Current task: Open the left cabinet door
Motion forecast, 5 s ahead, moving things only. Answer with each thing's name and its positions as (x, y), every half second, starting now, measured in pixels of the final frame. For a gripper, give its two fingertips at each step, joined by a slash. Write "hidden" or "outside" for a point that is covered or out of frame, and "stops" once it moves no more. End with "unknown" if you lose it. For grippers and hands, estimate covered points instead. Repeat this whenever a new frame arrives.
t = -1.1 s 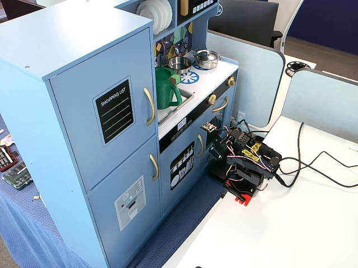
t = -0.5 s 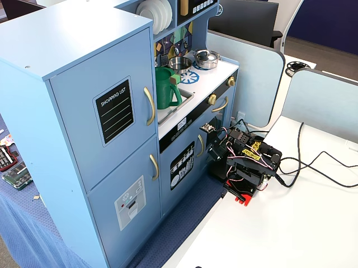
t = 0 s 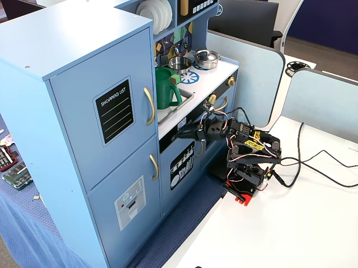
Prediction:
blue cabinet door with shopping list: (110, 107) (110, 107) (110, 107) (110, 107) (115, 109) (121, 114) (120, 113) (120, 113) (126, 118) (131, 125) (131, 125)
black robot gripper: (176, 134)/(176, 137) (169, 108)/(168, 119) (160, 110)/(159, 123) (151, 111)/(151, 127) (154, 115)/(157, 133) (170, 115)/(175, 133) (178, 106)/(180, 122) (169, 106)/(169, 121) (174, 114)/(175, 130) (179, 123)/(181, 138) (183, 128)/(184, 138)

